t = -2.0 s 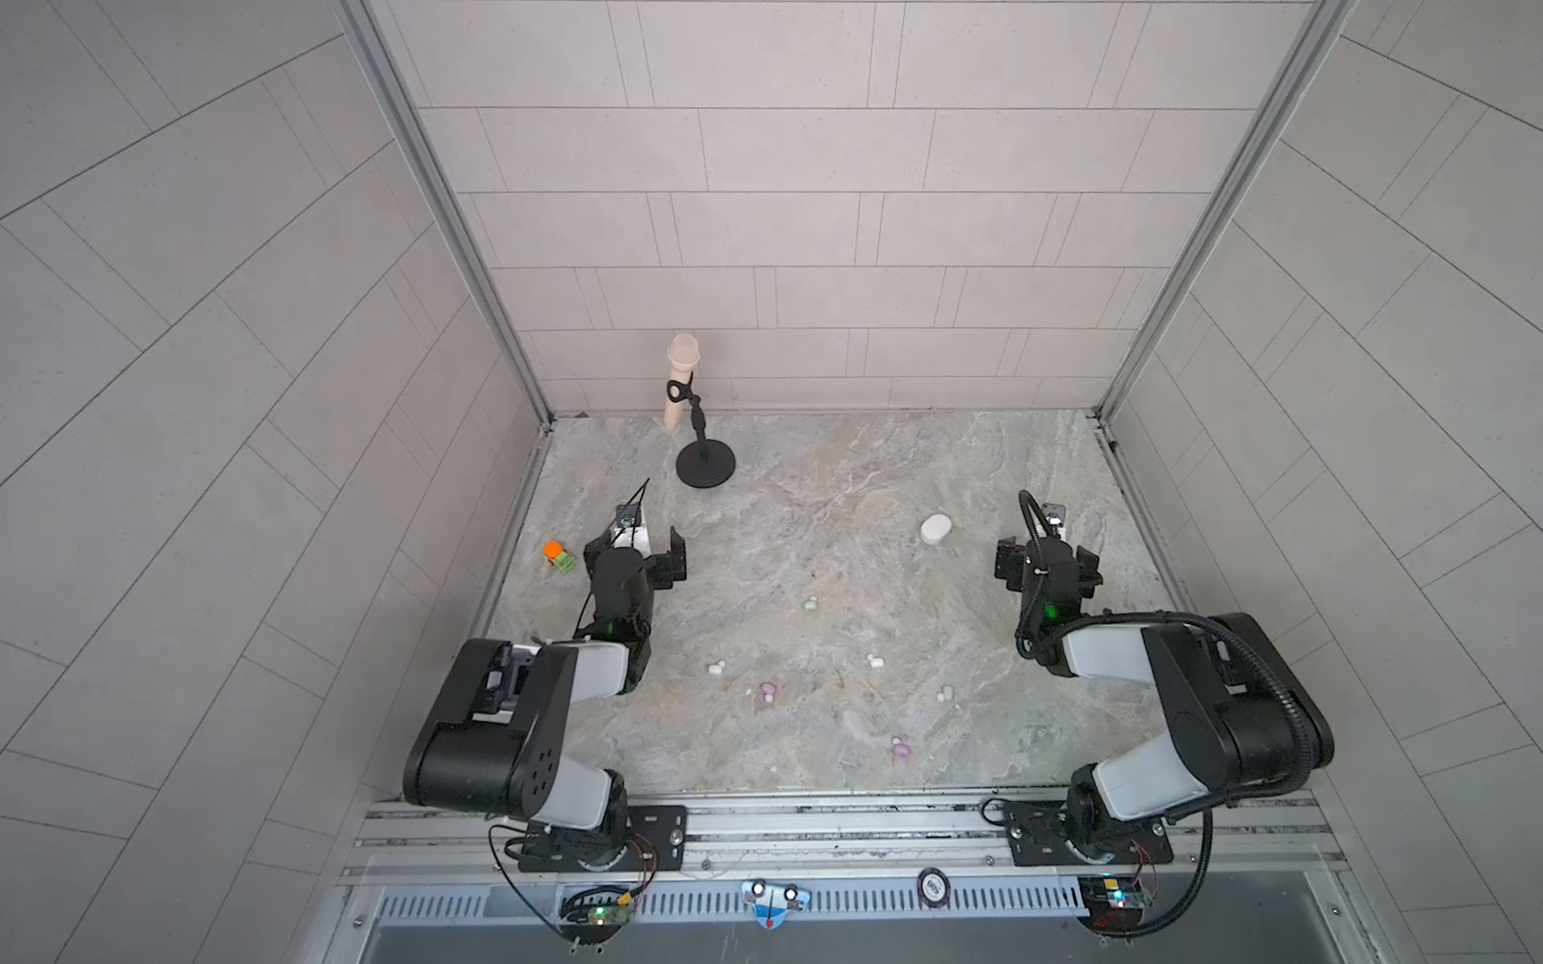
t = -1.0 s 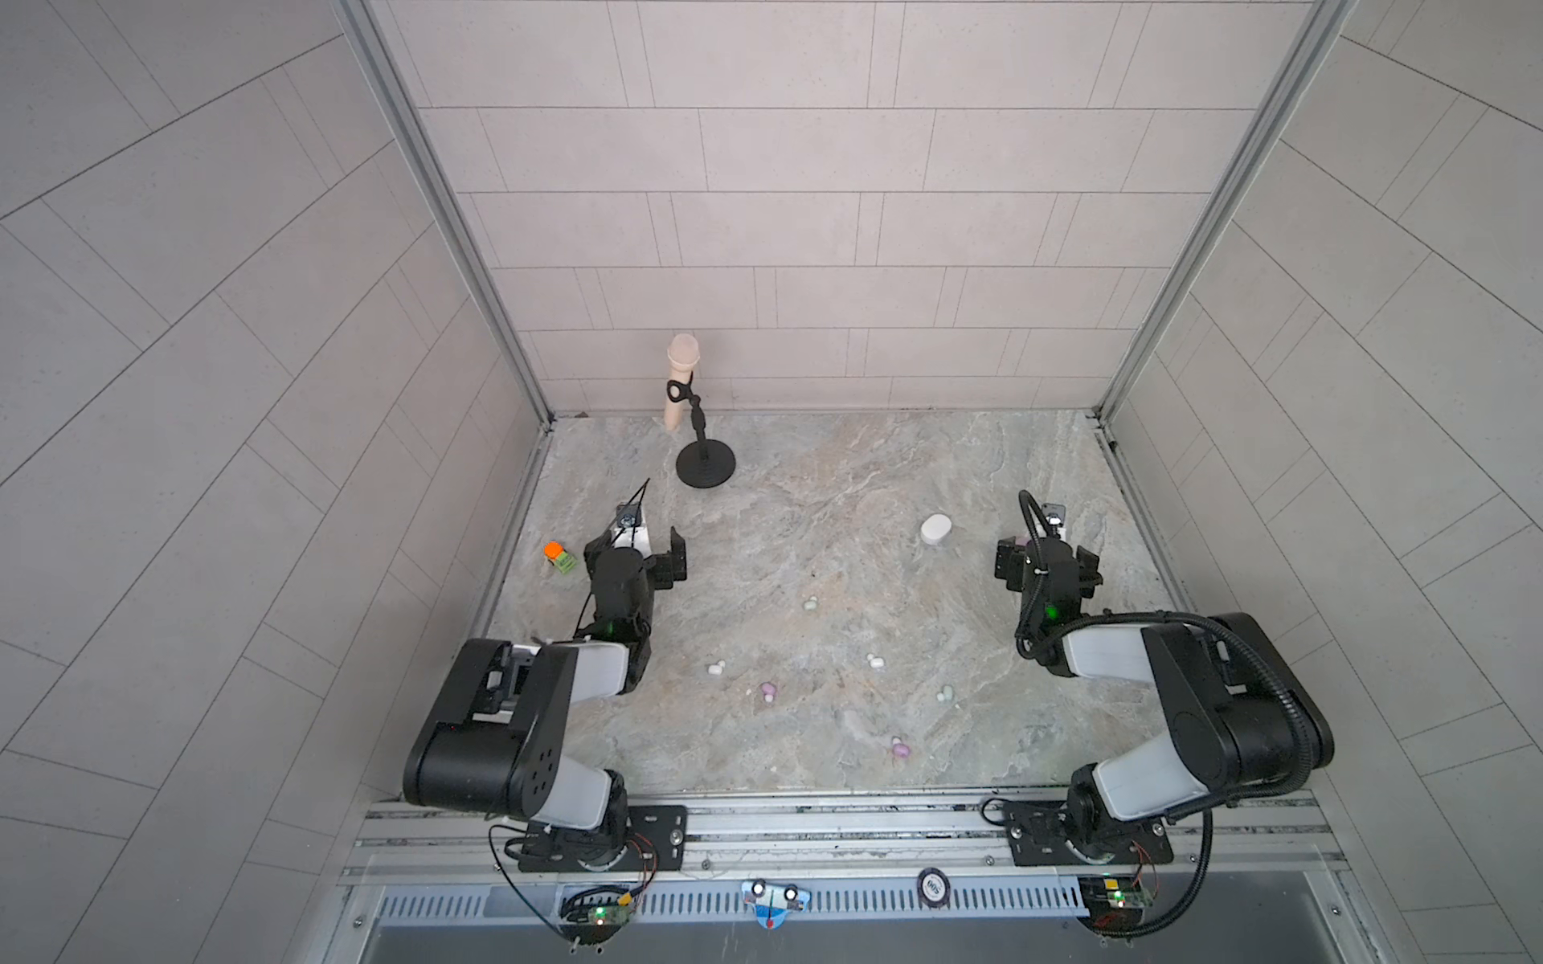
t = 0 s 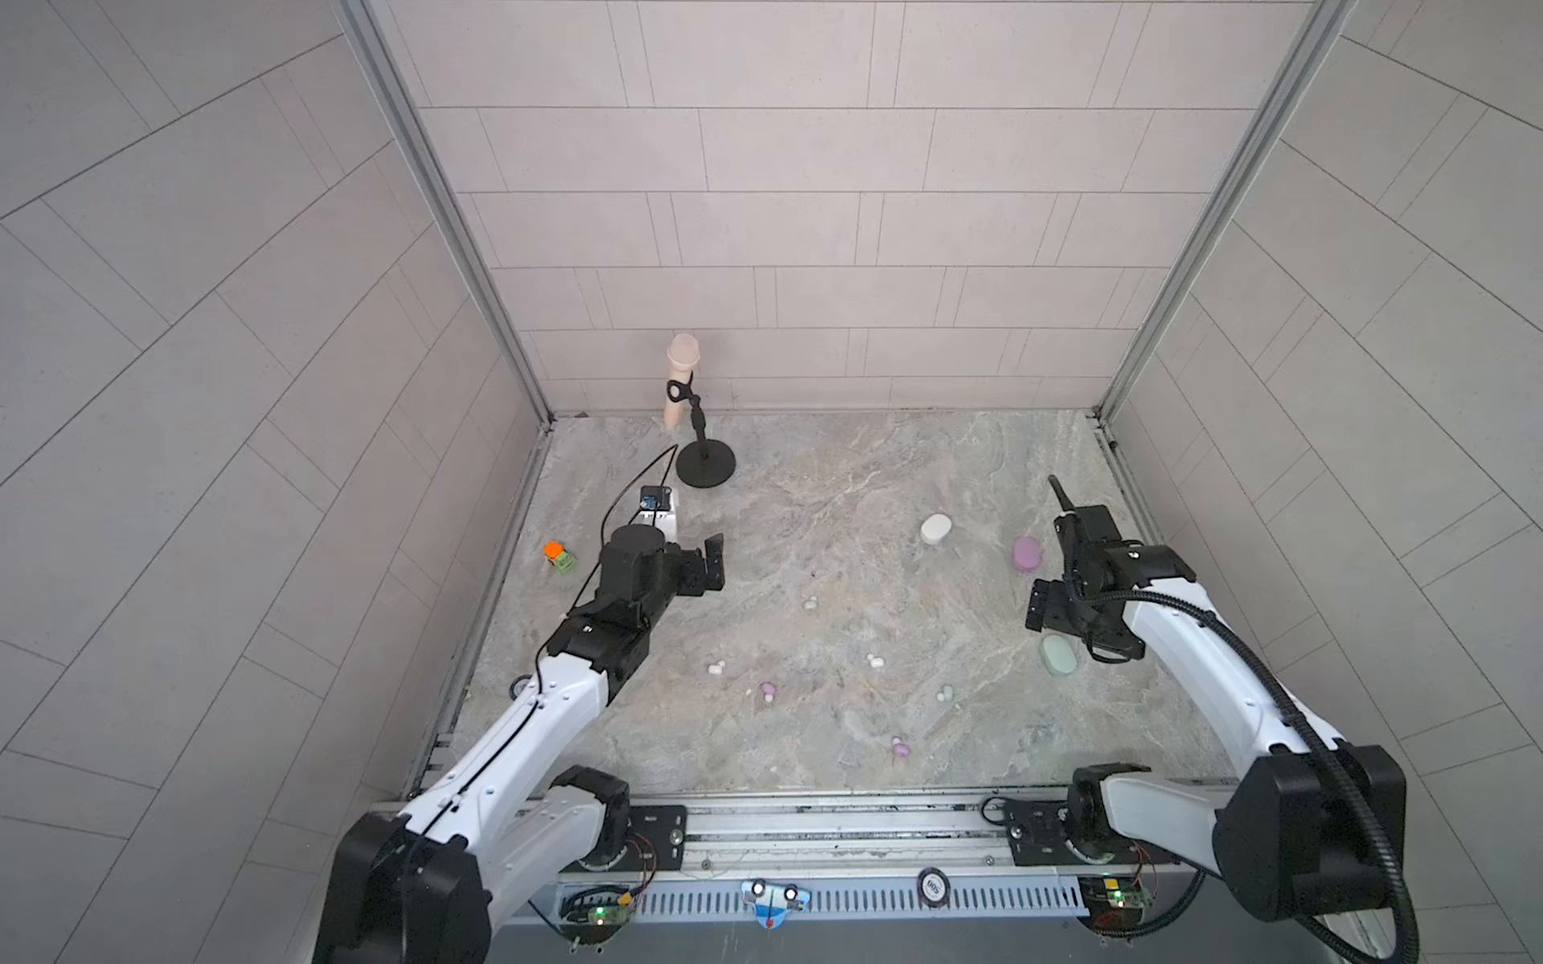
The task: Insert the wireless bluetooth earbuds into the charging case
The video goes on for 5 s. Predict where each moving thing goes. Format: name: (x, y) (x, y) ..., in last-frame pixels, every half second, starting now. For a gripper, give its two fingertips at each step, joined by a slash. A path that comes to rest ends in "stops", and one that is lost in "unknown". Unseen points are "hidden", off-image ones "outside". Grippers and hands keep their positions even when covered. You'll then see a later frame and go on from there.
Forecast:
mint green charging case: (1058, 653) (1045, 654) (1031, 655) (1020, 656) (1020, 656) (1020, 656) (1020, 656) (1020, 656) (1022, 658) (1019, 650) (997, 614)
left gripper: (634, 533)/(718, 535) (638, 534)/(723, 538) (643, 536)/(727, 542) (647, 538)/(732, 545) (652, 540)/(736, 548) (653, 540)/(738, 549) (653, 540)/(738, 549) (653, 540)/(738, 549) (654, 540)/(738, 550) (672, 544)/(754, 558) (764, 555)/(828, 593)
right gripper: (1032, 607)/(1111, 622) (1010, 610)/(1087, 625) (989, 612)/(1063, 629) (978, 616)/(1052, 635) (994, 627)/(1070, 654) (990, 635)/(1058, 668) (994, 640)/(1053, 675) (997, 644)/(1048, 677) (1000, 646)/(1044, 675) (998, 640)/(1041, 667) (974, 609)/(1016, 627)

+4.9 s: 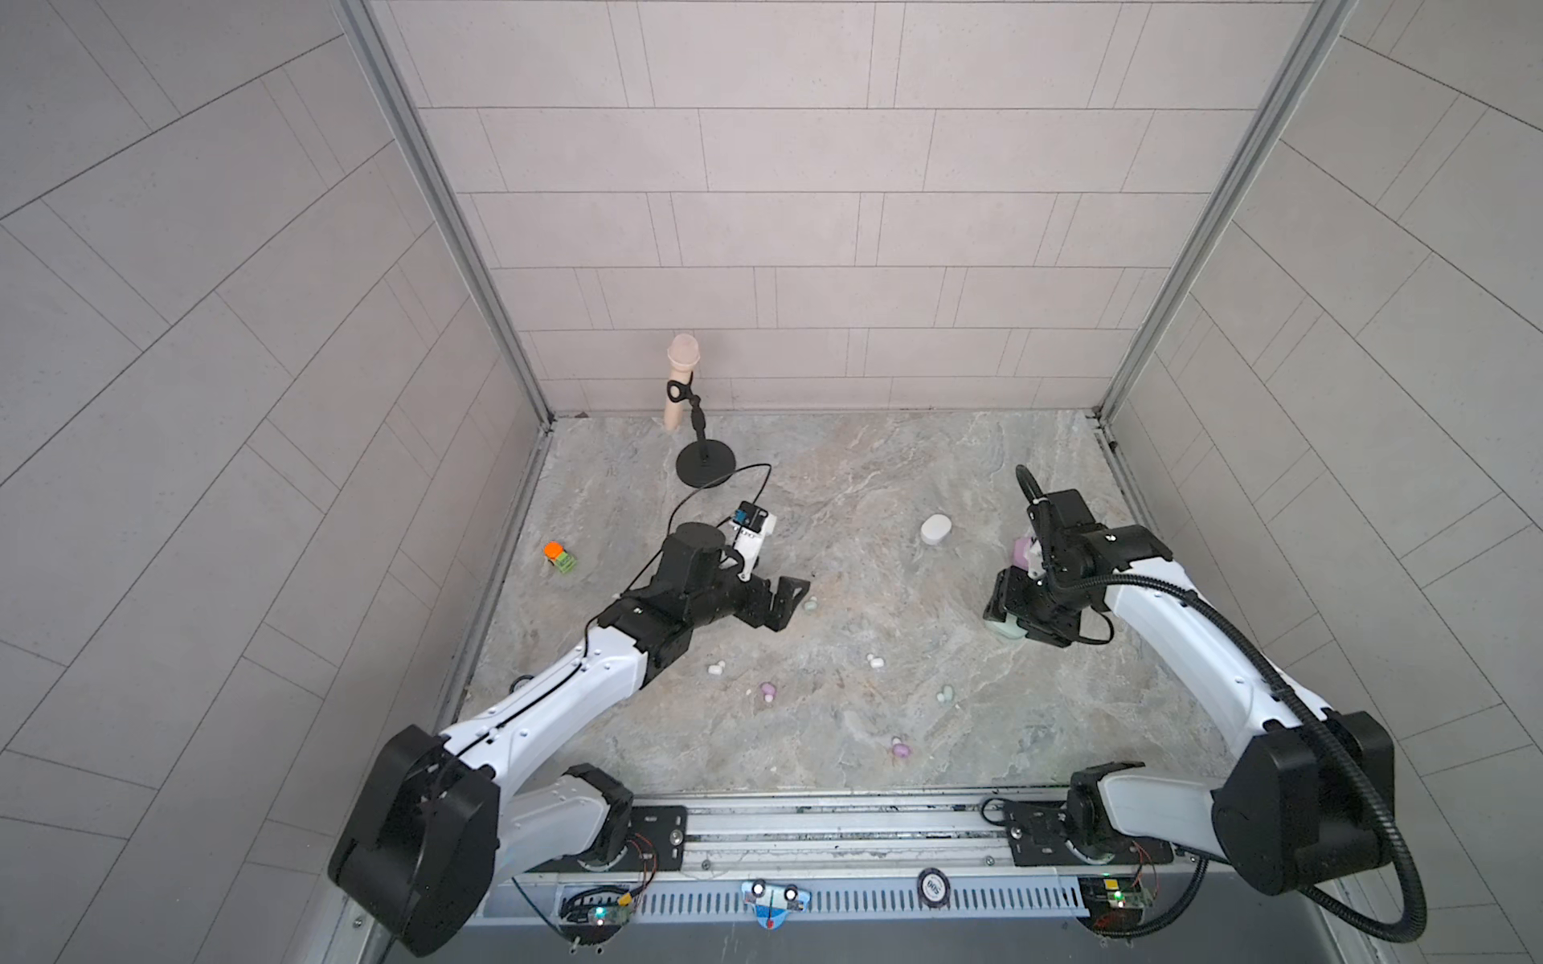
mint green charging case: (1008, 619) (952, 590) (935, 593) (919, 595) (902, 598) (902, 599) (902, 600) (897, 603) (890, 618) (885, 640) (885, 641)
left gripper: (738, 549)/(810, 583) (868, 578)/(902, 631) (878, 577)/(907, 626) (889, 575)/(913, 620) (899, 574)/(919, 615) (901, 582)/(917, 616) (902, 586)/(916, 617) (899, 590)/(915, 623) (895, 610)/(907, 644) (892, 635)/(902, 666) (892, 636)/(902, 669)
right gripper: (986, 615)/(1029, 634) (926, 586)/(964, 598) (913, 586)/(949, 598) (900, 586)/(934, 599) (887, 586)/(919, 600) (887, 587)/(919, 600) (885, 586)/(920, 602) (894, 586)/(939, 601) (917, 607)/(952, 617) (898, 637)/(928, 642) (887, 650)/(915, 655)

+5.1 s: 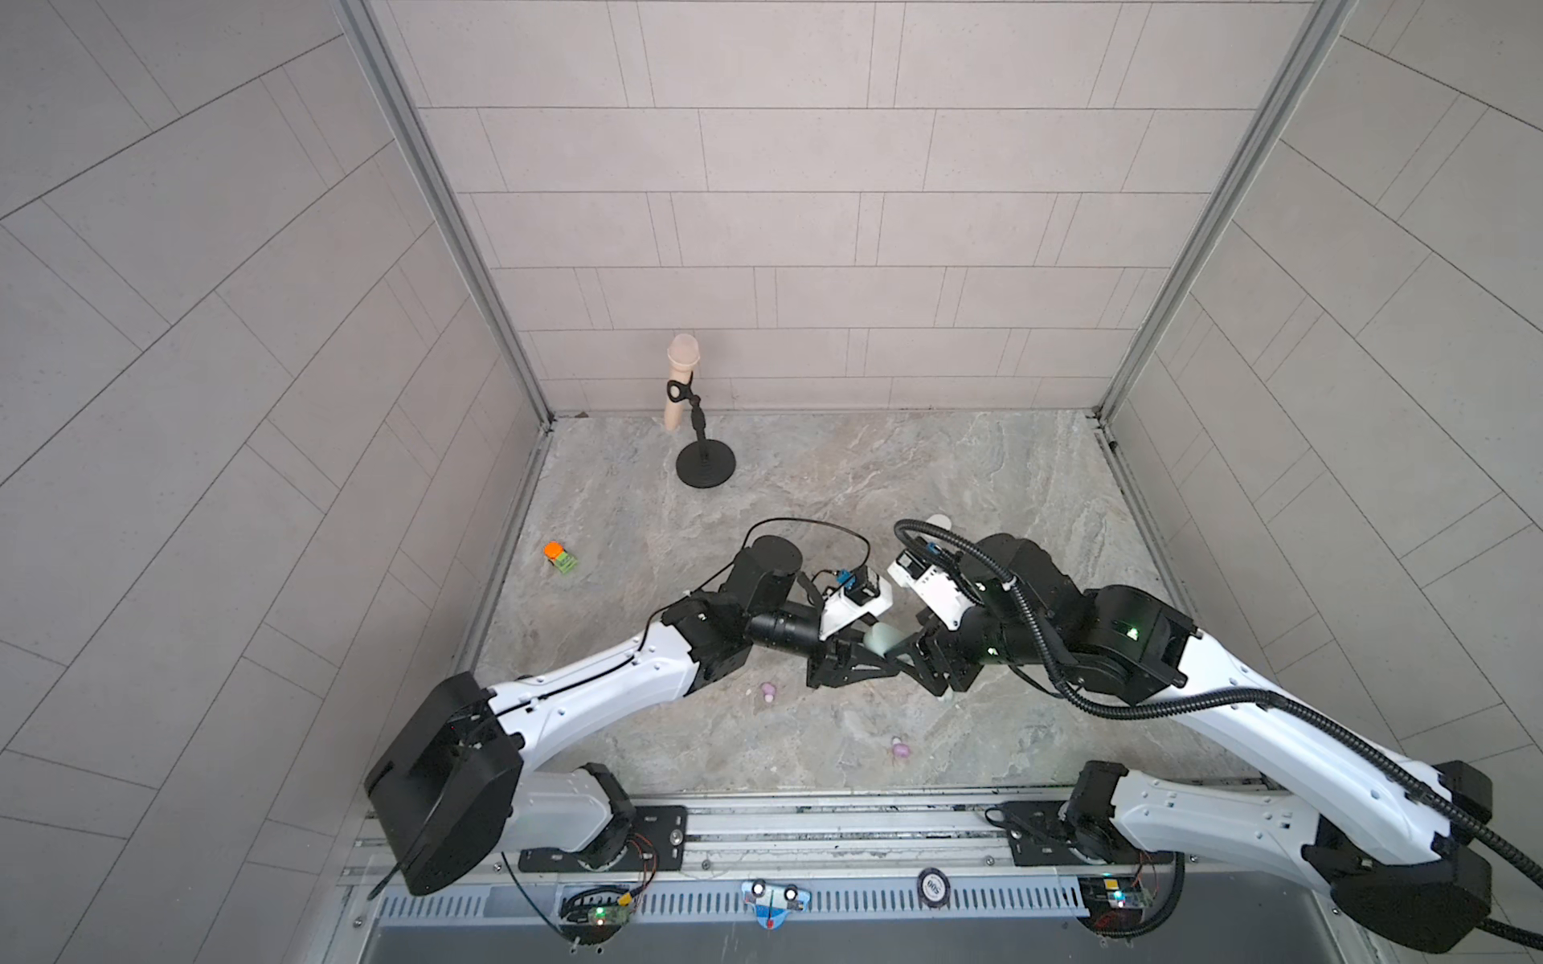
mint green charging case: (885, 641) (882, 636) (890, 639) (868, 620) (848, 600) stops
left gripper: (892, 636)/(902, 670) (890, 631)/(899, 663) (892, 639)/(902, 672) (872, 621)/(883, 652) (853, 603)/(867, 632) stops
right gripper: (885, 653)/(911, 658) (887, 648)/(914, 653) (902, 617)/(931, 627) (910, 604)/(942, 614) (927, 639)/(963, 649) (936, 682)/(970, 695) (921, 688)/(955, 702) (918, 691)/(952, 703) (904, 675)/(940, 692) stops

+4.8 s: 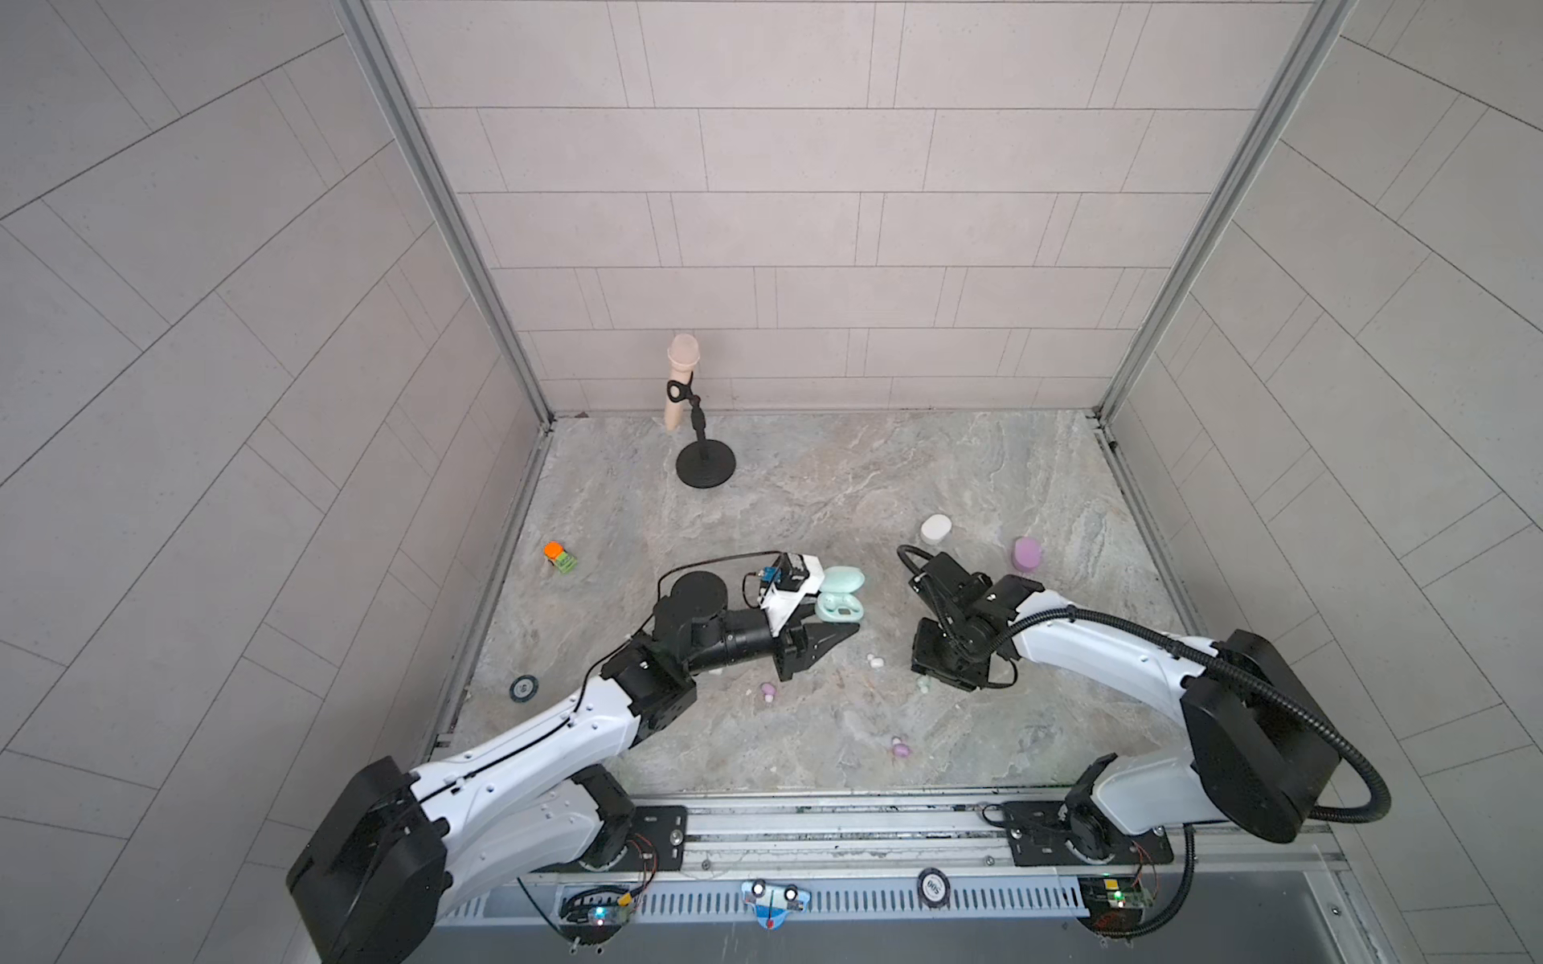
mint green charging case: (841, 595) (835, 595) (834, 595) (834, 595) (834, 595) (834, 595) (839, 595) (870, 591) (909, 586) stops
mint green earbud: (921, 680) (921, 680) (921, 680) hidden hidden hidden hidden hidden (923, 600) stops
left gripper: (844, 600)/(861, 627) (837, 600)/(854, 627) (837, 600)/(853, 627) (837, 600)/(853, 627) (837, 600)/(853, 627) (837, 600)/(853, 627) (841, 600)/(858, 627) (875, 596)/(887, 624) (914, 591)/(926, 622) stops
right gripper: (911, 670)/(935, 682) (907, 670)/(931, 682) (905, 671)/(927, 682) (909, 675)/(921, 682) (912, 676)/(922, 682) (917, 672)/(926, 676) (924, 624)/(932, 629) (928, 587)/(933, 592) (924, 597)/(926, 604) stops

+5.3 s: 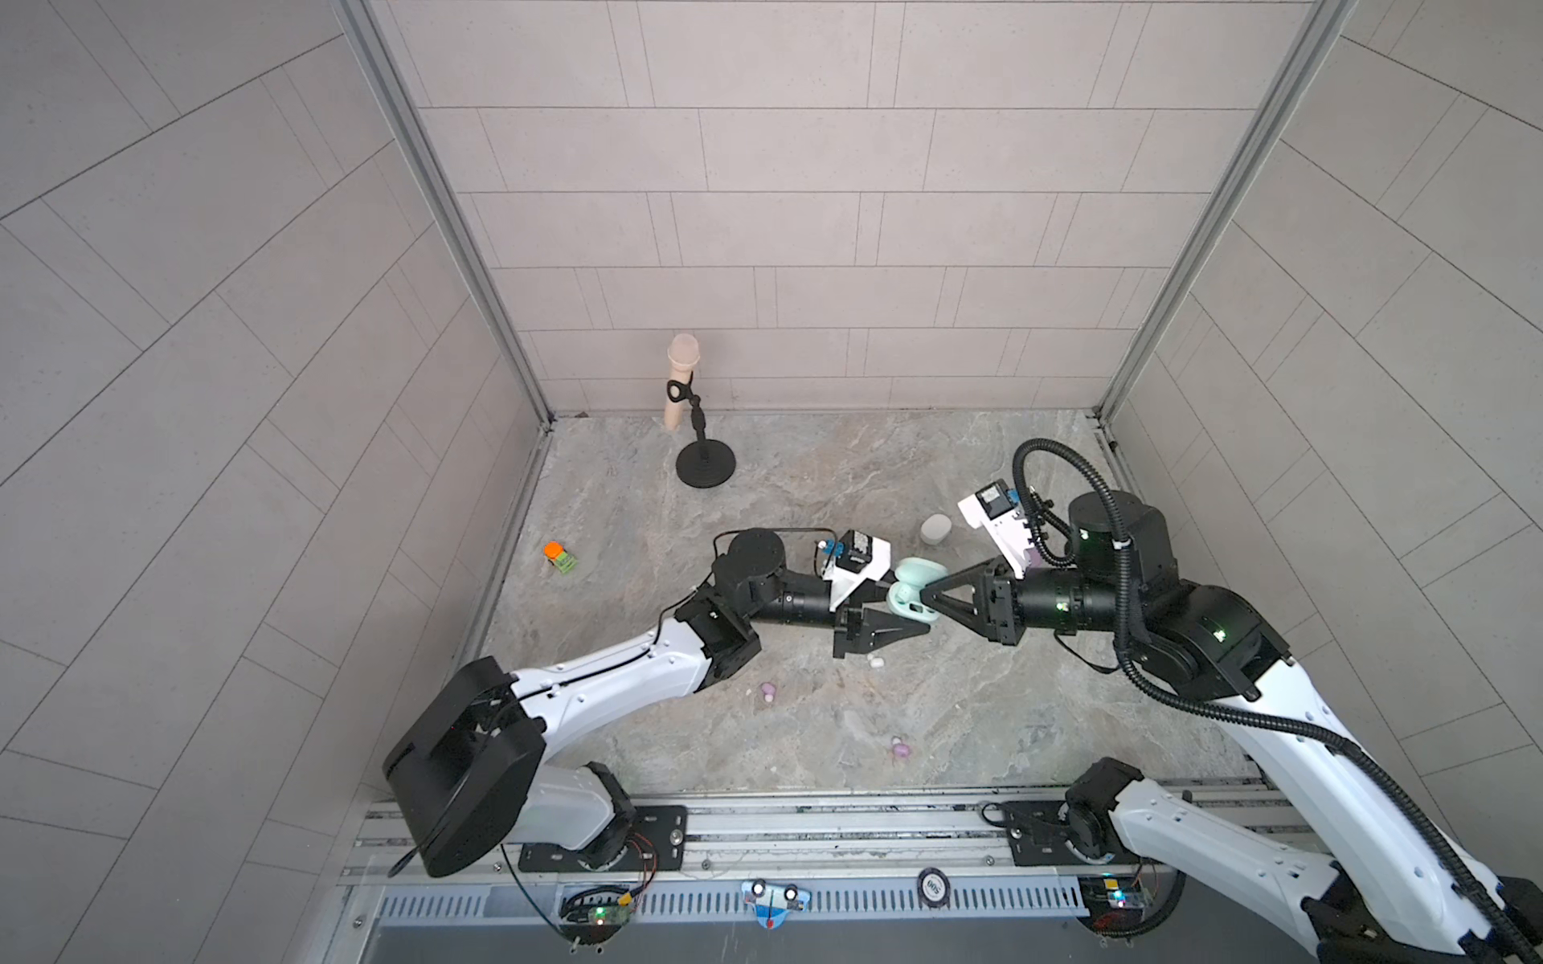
mint green charging case: (916, 588) (916, 588) (917, 587) (916, 587) (878, 579) (801, 562) (761, 583) stops
mint green earbud: (919, 598) (917, 598) (915, 600) (913, 604) (882, 594) (812, 571) (773, 592) stops
left gripper: (919, 595)/(931, 627) (919, 595)/(931, 627) (921, 594)/(933, 625) (921, 595)/(933, 626) (882, 585)/(895, 615) (806, 564)/(824, 592) (766, 583)/(790, 608) stops
right gripper: (919, 593)/(921, 600) (917, 594)/(921, 602) (915, 596)/(921, 604) (915, 598)/(923, 605) (919, 610)/(930, 616) (890, 624)/(907, 631) (811, 601)/(839, 613) (795, 602)/(824, 613) (784, 605)/(813, 614) (798, 605)/(827, 613) (814, 605)/(843, 611)

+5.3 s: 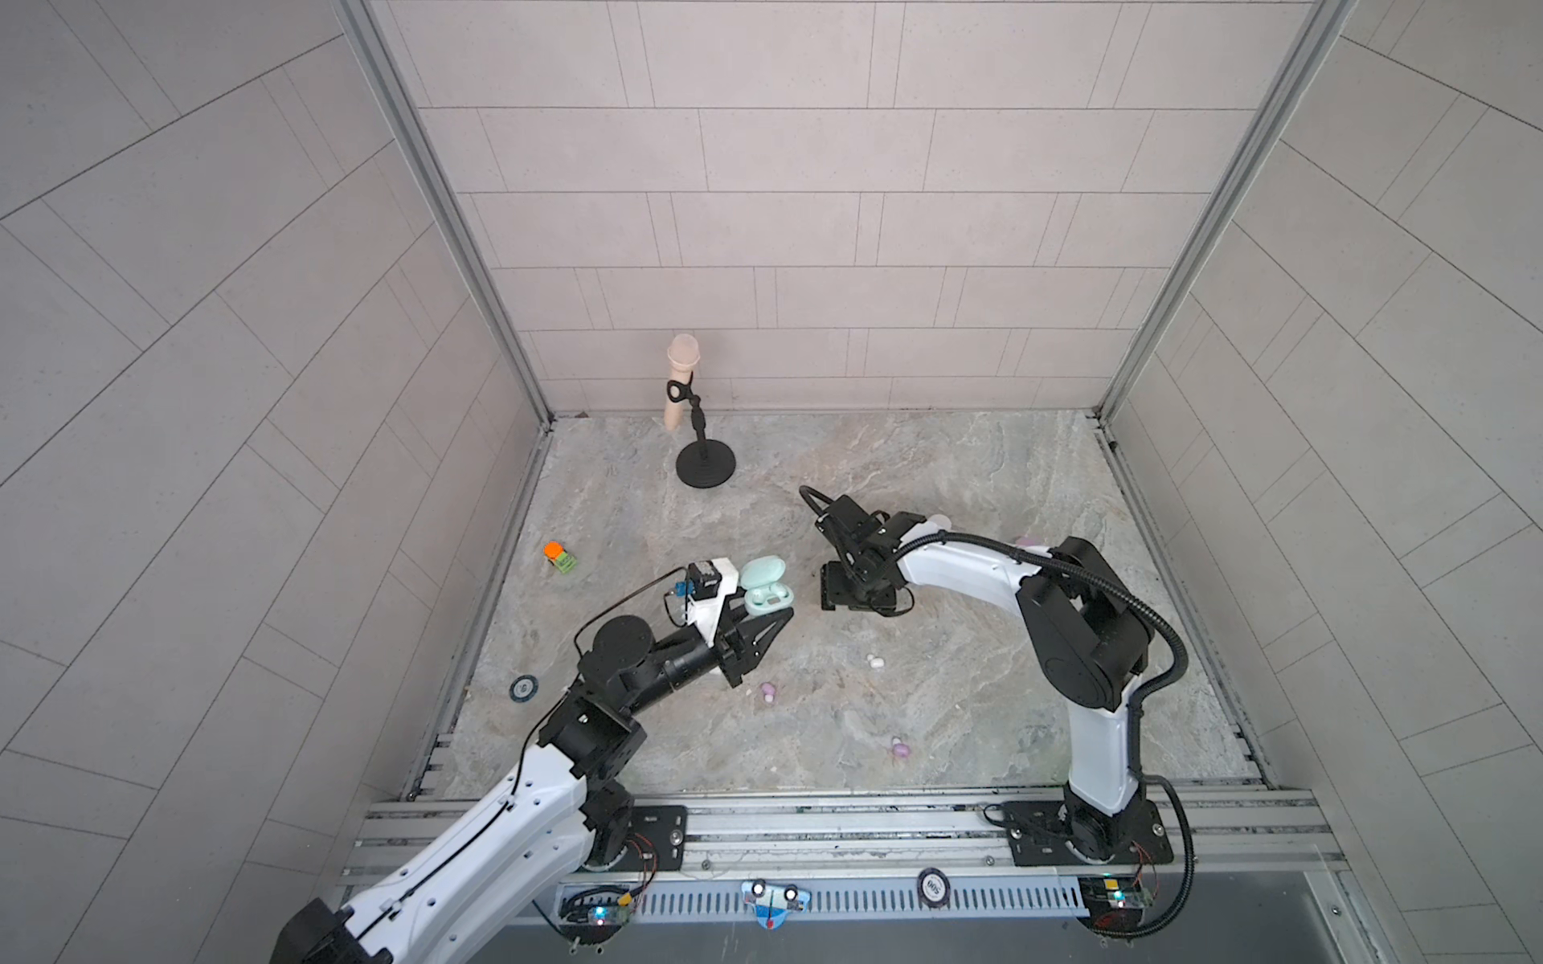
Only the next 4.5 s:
mint green charging case: (764, 586) (764, 586) (764, 586) (764, 586) (764, 586) (771, 588) (786, 589) (835, 582) (879, 566) (887, 566)
mint green earbud: (779, 595) (779, 595) (779, 595) (779, 595) (779, 595) (784, 598) (798, 599) (847, 591) (892, 576) (899, 578)
mint green earbud: hidden (822, 598) (822, 598) (822, 598) (822, 598) hidden hidden hidden (908, 552) (887, 554)
left gripper: (771, 586)/(793, 612) (771, 586)/(793, 612) (771, 586)/(793, 612) (771, 586)/(793, 612) (771, 586)/(793, 612) (777, 588)/(799, 615) (791, 589)/(811, 616) (840, 582)/(857, 611) (885, 569)/(902, 596) (894, 569)/(911, 598)
right gripper: (825, 605)/(853, 610) (811, 595)/(841, 599) (815, 593)/(837, 595) (817, 590)/(832, 595) (815, 590)/(827, 595) (832, 580)/(842, 585) (861, 568)/(867, 573) (918, 555)/(922, 560) (908, 549)/(913, 554) (887, 549)/(892, 554)

